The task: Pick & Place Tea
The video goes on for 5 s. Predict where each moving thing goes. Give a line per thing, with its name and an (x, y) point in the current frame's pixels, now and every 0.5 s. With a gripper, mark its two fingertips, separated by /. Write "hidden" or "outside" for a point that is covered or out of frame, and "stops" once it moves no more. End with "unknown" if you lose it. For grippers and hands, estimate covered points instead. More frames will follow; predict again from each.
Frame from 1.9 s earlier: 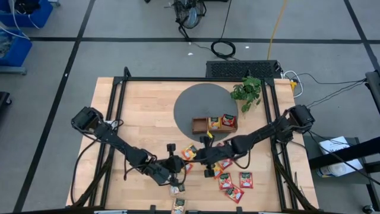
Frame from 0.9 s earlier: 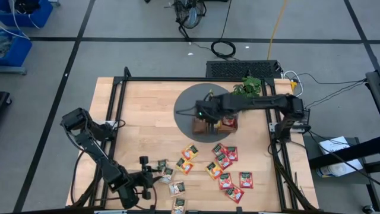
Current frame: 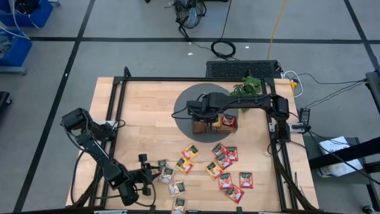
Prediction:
beige tea packet: (208, 126) (203, 125) (199, 124) (196, 123) stops
robot's right gripper: (210, 117)/(210, 117) (210, 118)/(210, 118) (205, 120)/(205, 119) (203, 121)/(202, 117) (198, 119)/(197, 114) (196, 113)/(195, 108) (200, 117)/(200, 112) (198, 121)/(197, 117) (196, 119)/(196, 118) (194, 120)/(194, 120) (196, 123)/(196, 121)

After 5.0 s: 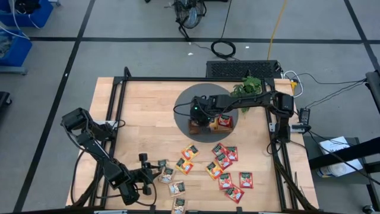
beige tea packet: (179, 206) (179, 206) (179, 206) (179, 206) (179, 206) (179, 206) (178, 204) (178, 194) (180, 184) stops
beige tea packet: (177, 188) (177, 188) (177, 188) (177, 188) (177, 188) hidden hidden hidden hidden (170, 175) (170, 175)
robot's left gripper: (161, 167)/(162, 173) (162, 167)/(162, 172) (162, 167)/(162, 172) (173, 173)/(173, 178) (178, 195)/(176, 200) (178, 205)/(176, 210) (178, 192)/(177, 197) (176, 181)/(176, 186) (185, 175)/(185, 177) (210, 161)/(211, 163) (218, 159)/(218, 163)
robot's right gripper: (196, 123)/(196, 121) (194, 117)/(194, 112) (196, 117)/(196, 112) (221, 153)/(221, 153) (223, 165)/(223, 165) (222, 165)/(222, 165) (223, 164)/(223, 164) (223, 161)/(223, 161) (223, 159)/(223, 159) (228, 159)/(228, 159) (228, 166)/(228, 166)

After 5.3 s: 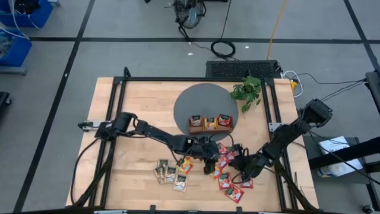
red tea packet: (223, 161) (221, 161) (219, 161) (218, 160) (218, 159) (218, 157) (218, 157) (216, 158) (214, 159) stops
robot's left gripper: (216, 153)/(218, 161) (212, 152)/(215, 161) (210, 149)/(213, 158) (209, 152)/(213, 160) (212, 155)/(215, 163) (213, 162)/(213, 162) (208, 157)/(208, 157) stops
robot's right gripper: (227, 166)/(227, 166) (223, 166)/(223, 166) (223, 164)/(223, 164) (224, 164)/(224, 164) (225, 163)/(225, 163) (224, 163)/(224, 163) (221, 163)/(221, 163) (218, 161)/(218, 156) (214, 163)/(213, 155) (212, 167)/(211, 161) (209, 162)/(208, 157)

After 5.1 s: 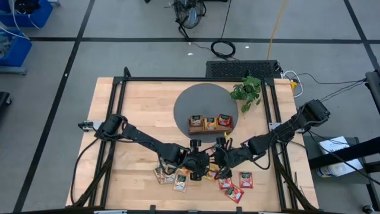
red tea packet: (212, 160) (211, 160) (209, 160) (217, 142) (223, 126) (223, 123) stops
robot's left gripper: (206, 158)/(206, 158) (206, 158)/(206, 158) (202, 158)/(202, 161) (188, 160)/(188, 166) (187, 163)/(187, 166) (190, 161)/(190, 163) (190, 161)/(190, 163) (189, 158)/(189, 160) (183, 157)/(183, 160) (182, 148)/(182, 150) (183, 149)/(184, 151)
robot's right gripper: (209, 162)/(208, 158) (209, 161)/(209, 161) (209, 159)/(209, 159) (213, 150)/(213, 150) (224, 119)/(224, 119) (224, 119)/(224, 119) (224, 118)/(224, 117) (223, 116)/(224, 112) (216, 146)/(216, 145) (204, 152)/(204, 152) (204, 160)/(204, 160)

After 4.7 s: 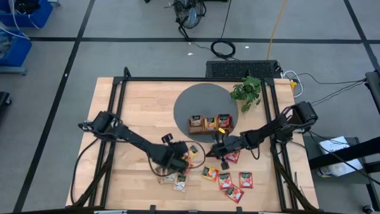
yellow-orange tea packet: (190, 152) (190, 152) (190, 152) (191, 153) (192, 154) (196, 157) (198, 158) hidden hidden (198, 158) (199, 158)
robot's left gripper: (180, 146)/(181, 148) (186, 152)/(187, 155) (184, 147)/(185, 150) (185, 152)/(186, 154) (189, 155)/(190, 157) (192, 157)/(193, 160) (195, 159)/(196, 161) (196, 158)/(197, 160) (196, 153)/(197, 156) (194, 144)/(197, 150) (198, 147)/(200, 158)
robot's right gripper: (204, 156)/(204, 156) (203, 160)/(203, 160) (203, 161)/(203, 161) (202, 160)/(202, 160) (202, 153)/(202, 153) (201, 151)/(201, 150) (200, 161)/(200, 160) (196, 166)/(196, 166) (200, 165)/(200, 165) (207, 166)/(207, 166) (208, 166)/(208, 166)

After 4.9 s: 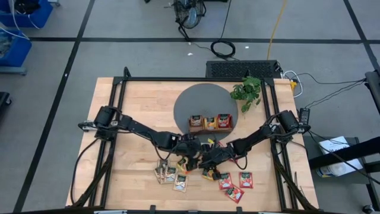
robot's left gripper: (198, 148)/(200, 159) (198, 146)/(201, 156) (197, 148)/(200, 158) (197, 155)/(198, 162) (198, 153)/(199, 157) (199, 156)/(199, 156) stops
robot's right gripper: (208, 166)/(208, 166) (209, 168)/(209, 168) (210, 168)/(210, 168) (210, 167)/(210, 167) (209, 166)/(209, 166) (209, 166)/(209, 166) (206, 168)/(206, 168) (208, 163)/(208, 156) (208, 163)/(207, 154) (206, 158)/(205, 152) (205, 156)/(205, 156)

